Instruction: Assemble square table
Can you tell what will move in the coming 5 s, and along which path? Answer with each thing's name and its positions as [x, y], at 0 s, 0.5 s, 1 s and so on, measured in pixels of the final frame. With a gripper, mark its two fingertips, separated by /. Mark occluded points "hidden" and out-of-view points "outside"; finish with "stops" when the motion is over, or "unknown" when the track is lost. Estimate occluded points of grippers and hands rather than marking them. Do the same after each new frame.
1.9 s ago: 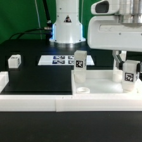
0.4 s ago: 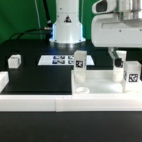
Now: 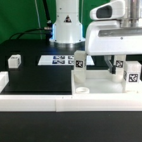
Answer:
gripper: [115, 72]/outside [122, 73]/[140, 73] [126, 72]/[136, 76] [131, 71]/[132, 76] [124, 70]/[139, 80] [119, 71]/outside [122, 72]/outside [128, 73]/[137, 77] [135, 74]/[136, 78] [134, 73]/[138, 79] [127, 75]/outside

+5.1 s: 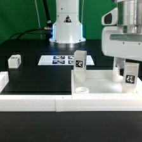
white square tabletop: [107, 85] [107, 85] [107, 85] [107, 85] [106, 84] [105, 82] [105, 83] stops
gripper: [125, 76]/outside [119, 77]/outside [124, 78]/[136, 79] [125, 75]/[131, 80] [128, 75]/[129, 79] [127, 74]/[125, 79] [128, 72]/[124, 81] [126, 49]/[124, 54] [125, 50]/[123, 55] [123, 49]/[122, 55] [83, 35]/[90, 34]

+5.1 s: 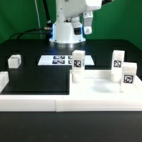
gripper: [76, 35]/[85, 34] [71, 36]/[89, 34] [36, 43]/[57, 41] [1, 58]/[23, 57] [5, 60]/[26, 59] outside/[18, 60] [1, 63]/[21, 60] outside/[19, 59] outside/[19, 60] [3, 61]/[21, 60] [8, 61]/[16, 60]

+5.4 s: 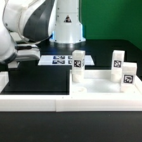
white square table leg: [14, 61] [19, 46] [26, 45] [31, 44] [29, 47] [64, 49] [68, 54] [72, 59] [77, 65] [80, 72] [80, 75]
gripper: [8, 61]/[16, 60] [11, 45]/[20, 44] [11, 47]/[20, 46] [27, 36]/[38, 36] [21, 39]/[33, 40] [56, 39]/[69, 40] [62, 40]/[75, 41] [60, 48]/[73, 49] [71, 54]/[84, 55] [75, 62]/[88, 63] [75, 66]/[87, 67]

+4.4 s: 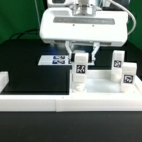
white square table leg: [81, 71] [80, 75] [79, 76] [79, 77] [78, 76] [77, 76] [77, 76] [79, 77] [80, 76] stops
gripper: [75, 61]/[88, 62] [75, 65]/[87, 65] [71, 66]/[91, 68] [67, 66]/[95, 68] [62, 62]/[90, 63] [56, 65]/[84, 66] [61, 69]/[89, 70] [70, 72]/[91, 73] [75, 72]/[86, 74] [74, 73]/[83, 76] [78, 73]/[79, 77]

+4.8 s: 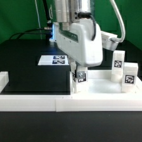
white square table leg: [80, 77] [82, 77] [82, 77] [82, 77] [82, 77] [81, 78] [82, 78] [83, 78] [83, 78] [83, 78] [81, 78]
gripper: [74, 73]/[79, 77] [79, 73]/[79, 77] [74, 74]/[89, 79] [72, 76]/[99, 78] [74, 77]/[97, 78] [78, 77]/[86, 79] [82, 77]/[82, 81] [79, 75]/[89, 81] [72, 77]/[93, 80] [70, 80]/[98, 79] [77, 79]/[88, 80]

